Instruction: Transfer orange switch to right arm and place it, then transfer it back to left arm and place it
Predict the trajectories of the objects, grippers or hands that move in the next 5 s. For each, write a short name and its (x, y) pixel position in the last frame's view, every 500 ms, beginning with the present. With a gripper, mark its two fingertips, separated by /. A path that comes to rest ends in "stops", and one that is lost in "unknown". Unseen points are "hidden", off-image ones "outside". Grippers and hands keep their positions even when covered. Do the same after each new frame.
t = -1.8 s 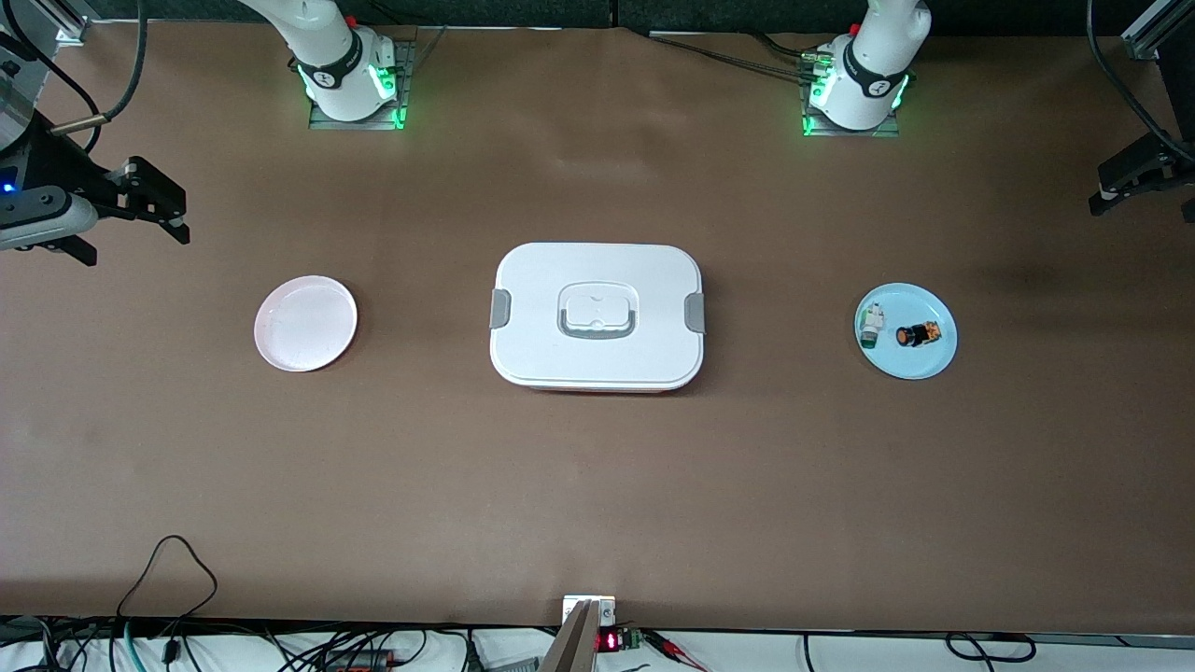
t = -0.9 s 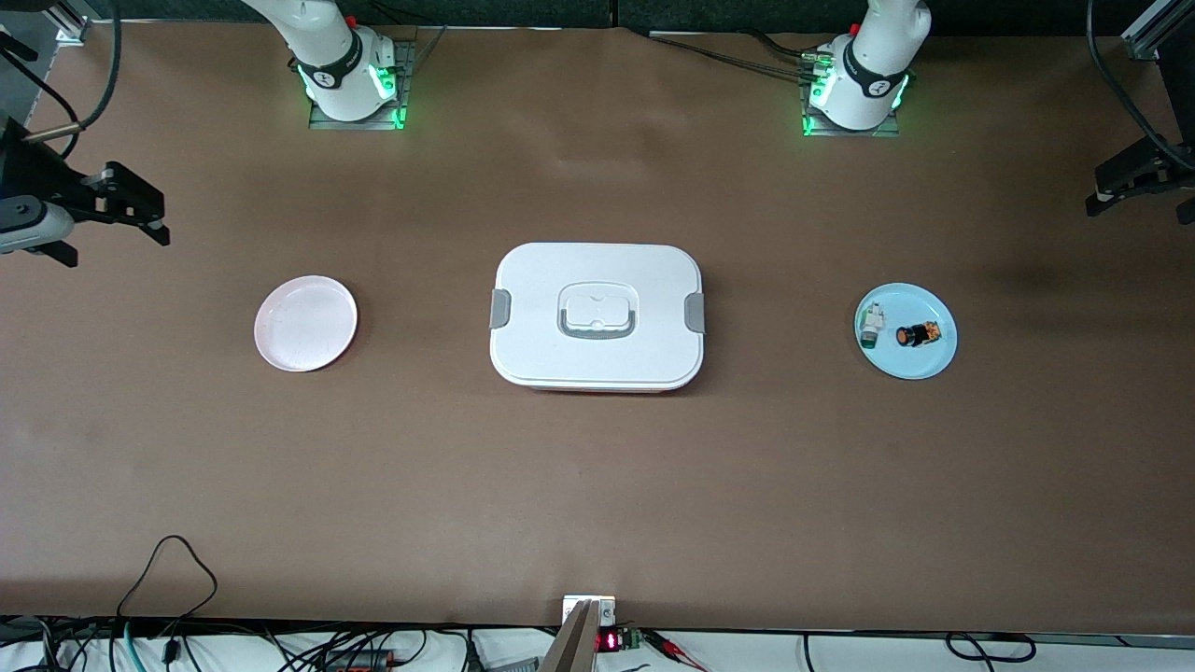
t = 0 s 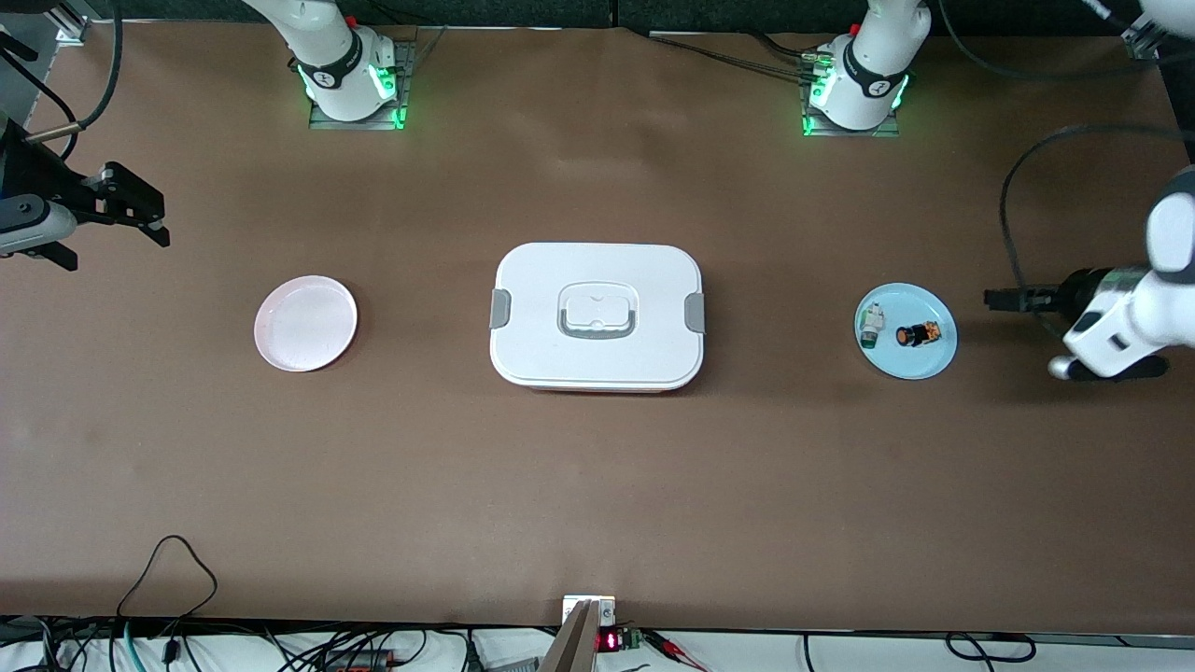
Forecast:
orange switch: (919, 334) (919, 334) (919, 334) (919, 334) (919, 335) (919, 336) (923, 331) (873, 281) (770, 187) (649, 152) (537, 156)
left gripper: (168, 245)/(162, 213) (173, 250)/(168, 216) (158, 248)/(152, 215) (155, 241)/(149, 207) (151, 247)/(145, 215) (148, 254)/(141, 223) (130, 258)/(123, 229) (111, 254)/(103, 226) (131, 246)/(122, 216) (188, 256)/(197, 221) (254, 275)/(273, 234)
right gripper: (986, 304)/(986, 295) (921, 337)/(921, 326) (904, 342)/(904, 330) (900, 345)/(900, 330) (901, 345)/(901, 331) (901, 345)/(901, 332) (905, 338)/(905, 325) (851, 292)/(853, 275) (746, 208)/(751, 184) (628, 177)/(641, 140) (519, 182)/(540, 131)

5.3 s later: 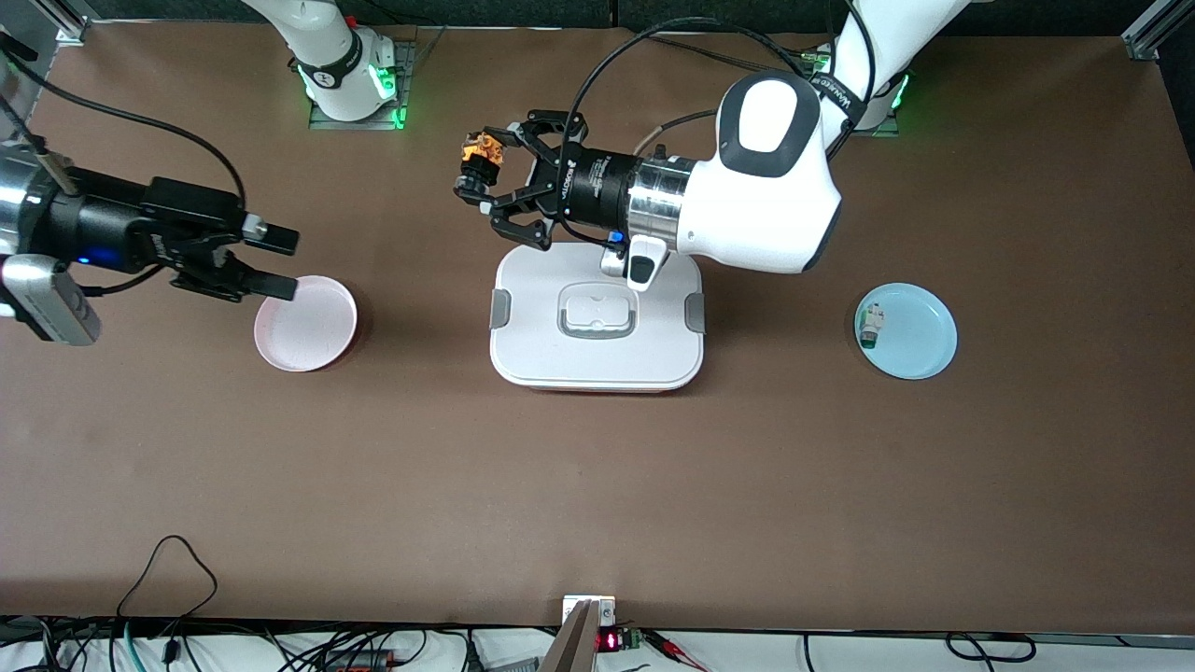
orange switch: (478, 166) (487, 187) (496, 199) (501, 203) (501, 204) (500, 205) (499, 203) (496, 201) (491, 196) stops
left gripper: (295, 289)/(299, 243) (392, 293)/(406, 252) (451, 275)/(473, 239) (485, 250)/(510, 213) (504, 228)/(527, 190) (509, 210)/(532, 178) (510, 206)/(534, 182) (508, 204)/(528, 185) (504, 199)/(520, 181) stops
right gripper: (461, 192)/(484, 136) (473, 215)/(490, 155) (489, 230)/(503, 164) (498, 235)/(512, 166) (497, 235)/(512, 166) (497, 235)/(512, 166) (496, 234)/(511, 165) (492, 231)/(509, 161) (486, 224)/(507, 155) stops

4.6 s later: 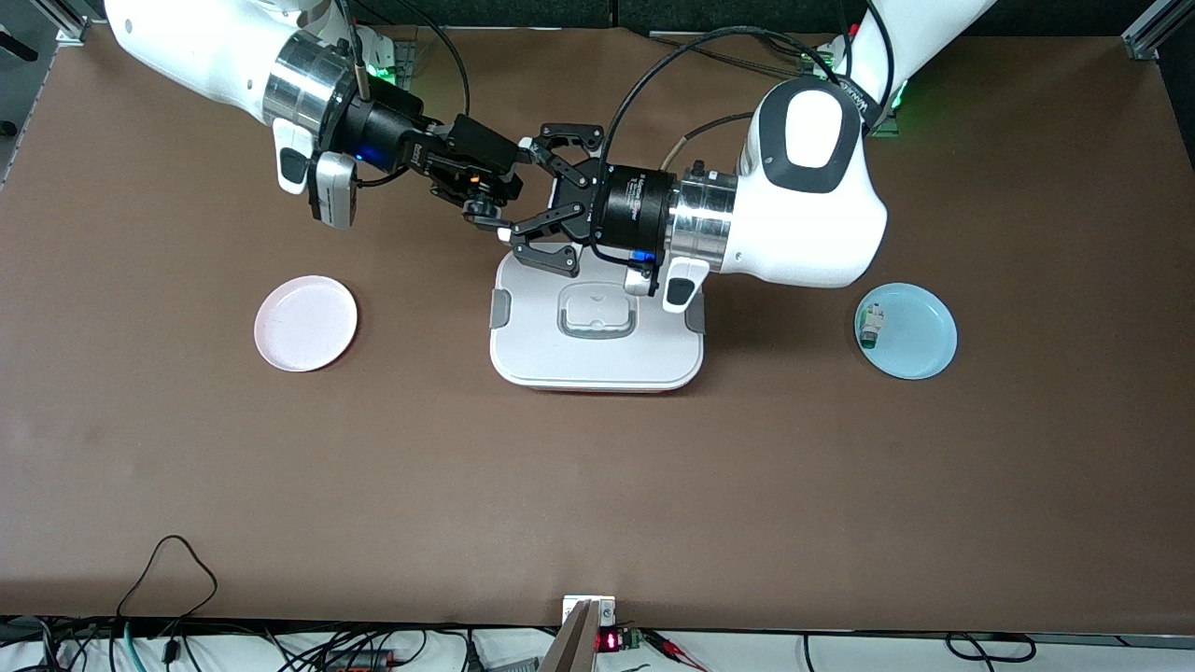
orange switch: (485, 192) (485, 192) (484, 192) (450, 202) (417, 220) (359, 244) (300, 281) (295, 310) (295, 319) stops
left gripper: (500, 196)/(515, 177) (500, 196)/(515, 177) (499, 196)/(514, 177) (468, 207)/(485, 189) (439, 223)/(455, 206) (382, 246)/(398, 231) (322, 283)/(338, 267) (317, 311)/(331, 296) (317, 319)/(329, 302) stops
right gripper: (482, 220)/(502, 151) (481, 220)/(502, 151) (480, 220)/(502, 151) (483, 241)/(504, 153) (480, 235)/(505, 152) (512, 222)/(526, 168) (597, 236)/(594, 217) (690, 286)/(689, 271) (763, 313)/(763, 298) (865, 294)/(864, 272) (945, 263)/(945, 235)

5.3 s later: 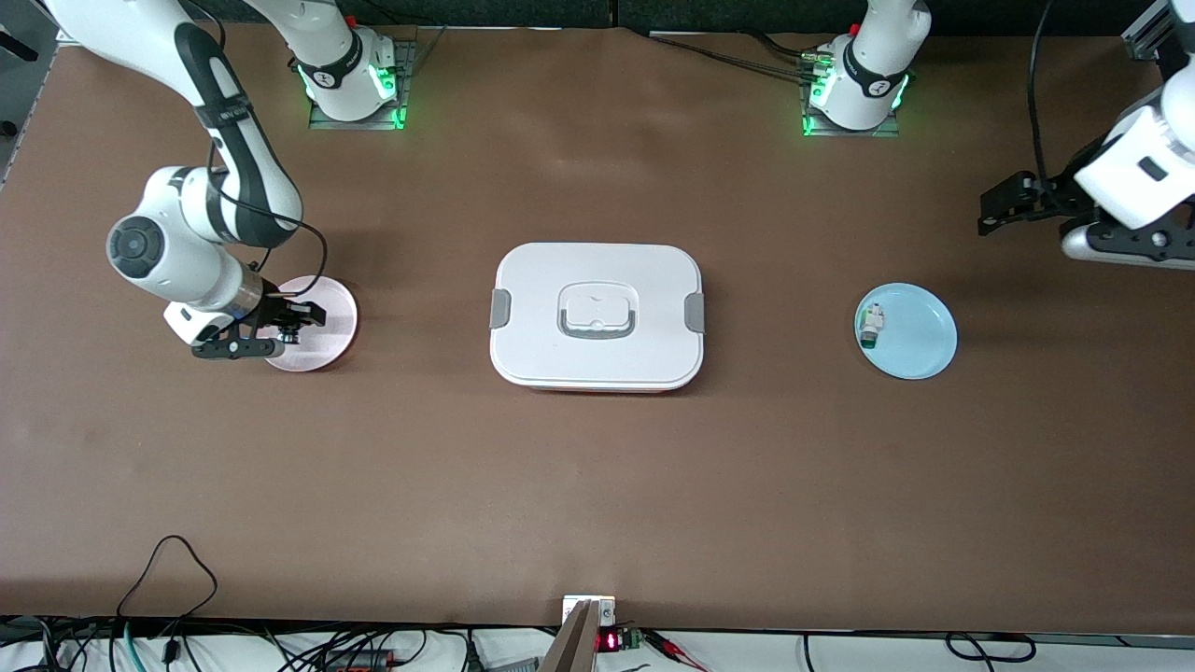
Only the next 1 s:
right gripper: (980, 233)/(982, 202) (988, 210)/(990, 179) (986, 202)/(990, 168)

